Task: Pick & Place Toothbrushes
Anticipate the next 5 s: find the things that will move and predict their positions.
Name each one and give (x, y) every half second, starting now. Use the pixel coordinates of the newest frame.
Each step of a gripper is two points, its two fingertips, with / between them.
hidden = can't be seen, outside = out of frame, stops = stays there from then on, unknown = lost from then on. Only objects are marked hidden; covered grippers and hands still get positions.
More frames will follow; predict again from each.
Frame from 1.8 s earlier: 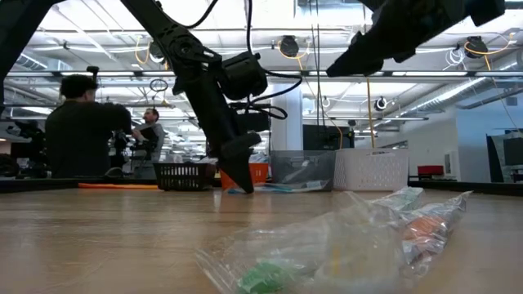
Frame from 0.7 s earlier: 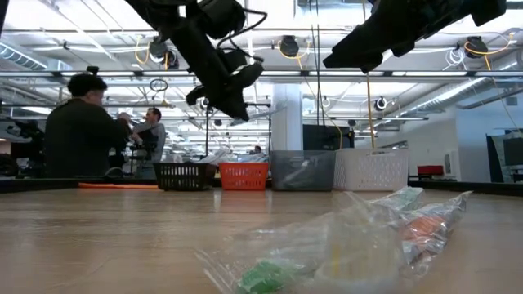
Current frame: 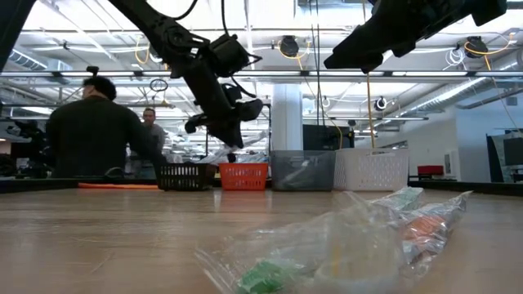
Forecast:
blue wrapped toothbrush: (241, 145) (238, 159) (237, 168) (241, 166) (245, 164) (245, 164) (245, 164) (245, 164) (245, 164) hidden hidden
robot's left gripper: (239, 146)/(241, 146) (240, 159)/(242, 159) (240, 171)/(242, 171) (236, 172)/(249, 170) (242, 148)/(256, 144) (249, 143)/(264, 138) (258, 137)/(273, 123) (232, 113)/(249, 87) (248, 172)/(274, 134) (280, 229)/(318, 186) (289, 243)/(330, 198)

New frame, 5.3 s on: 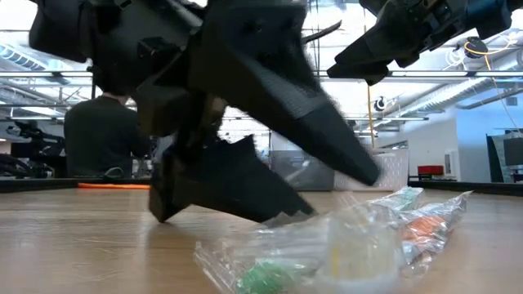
green wrapped toothbrush: (327, 241) (382, 249) (313, 194) (294, 71) (221, 205) (221, 205) (221, 205) (220, 205) (218, 203) (223, 168) (238, 60)
orange wrapped toothbrush: (392, 243) (417, 255) (429, 258) stops
robot's left gripper: (307, 251)/(354, 205) (360, 271)/(362, 271) (302, 185)/(302, 185) (277, 56)/(277, 56) (255, 63)/(255, 63) (252, 98)/(257, 93) (242, 150)/(259, 140) (238, 195)/(258, 192) (242, 207)/(252, 206) (245, 176)/(247, 176) (257, 46)/(257, 46)
robot's right gripper: (336, 62)/(330, 73) (338, 66)/(332, 77) (339, 68)/(332, 79) (339, 66)/(332, 77) (339, 66)/(332, 78) (339, 66)/(332, 78) (339, 67)/(332, 78) (339, 67)/(332, 78) (339, 67)/(332, 78) (341, 72)/(335, 83) (335, 58)/(329, 71)

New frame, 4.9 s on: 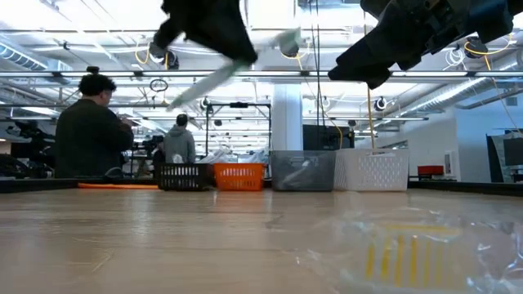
green wrapped toothbrush: (234, 67) (257, 33) (269, 23) (274, 26) (275, 31) (278, 44) (282, 58) (283, 76) (297, 103) (311, 131) (309, 143)
robot's left gripper: (254, 67)/(255, 67) (281, 17)/(282, 17) (298, 1)/outside (301, 3)/(302, 1) (300, 6)/outside (296, 10)/outside (272, 9)/outside outside outside (270, 11)/outside (277, 14)/outside
robot's right gripper: (338, 63)/(331, 76) (336, 1)/(326, 22) outside outside outside outside (302, 6)/(302, 7) (292, 48)/(292, 48) (304, 80)/(304, 80) (320, 103)/(320, 104) (314, 116)/(315, 116)

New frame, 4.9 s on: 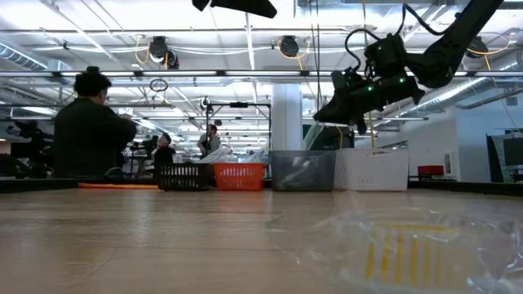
green wrapped toothbrush: (309, 141) (306, 151) (306, 153) (311, 157) (319, 155) (317, 159) (312, 163) (308, 167) (304, 171) stops
robot's left gripper: (275, 14)/outside (278, 16)/outside (278, 16)/outside (278, 16)/outside (278, 16)/outside (281, 18)/(297, 1) (281, 24)/(298, 10) (278, 30)/(294, 17) (276, 34)/(290, 10) (260, 23)/outside (253, 10)/outside
robot's right gripper: (316, 116)/(317, 117) (312, 128)/(312, 128) (312, 129)/(313, 131) (311, 129)/(315, 135) (310, 120)/(317, 128) (308, 115)/(316, 123) (299, 96)/(309, 107) (302, 118)/(313, 127) (281, 103)/(287, 118) (302, 88)/(291, 114) (477, 67)/(402, 113)

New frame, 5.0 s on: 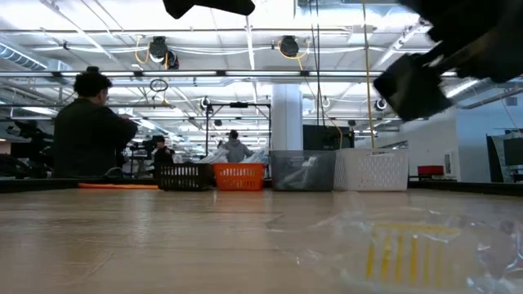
orange wrapped toothbrush: (429, 258) (429, 258) (436, 261) (443, 264) hidden hidden hidden hidden hidden hidden (335, 26)
robot's left gripper: (253, 10)/outside (255, 11)/outside (255, 10)/outside (255, 10)/outside (258, 6)/outside outside outside outside outside outside outside
robot's right gripper: (461, 71)/(392, 115) outside outside outside outside (449, 25)/(442, 31) outside outside outside outside outside/(307, 7)

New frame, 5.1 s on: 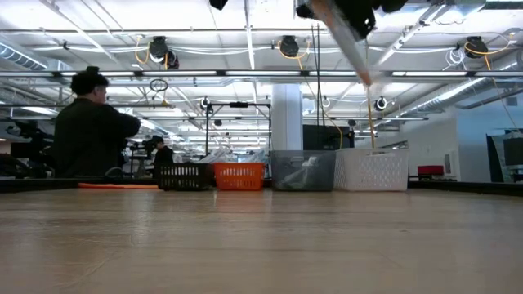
orange wrapped toothbrush: (335, 26) (324, 35) (316, 42) (312, 45) (314, 52) (320, 56) (342, 46) (352, 68) (360, 98) (363, 123) (360, 147)
robot's left gripper: outside outside outside outside (298, 1)/outside (266, 9)/outside (220, 31)/(228, 6) (223, 27)/(231, 2) (224, 27)/(232, 1) (229, 25)/(234, 4) (234, 31)/(242, 12)
robot's right gripper: outside/(302, 16) outside/(295, 20) (293, 4)/(288, 23) (289, 12)/(288, 14) (290, 23)/(289, 25) (296, 32)/(296, 33) (323, 28)/(324, 29) (343, 60)/(343, 60) (352, 96)/(353, 96) (355, 118)/(355, 119) (352, 146)/(353, 146)

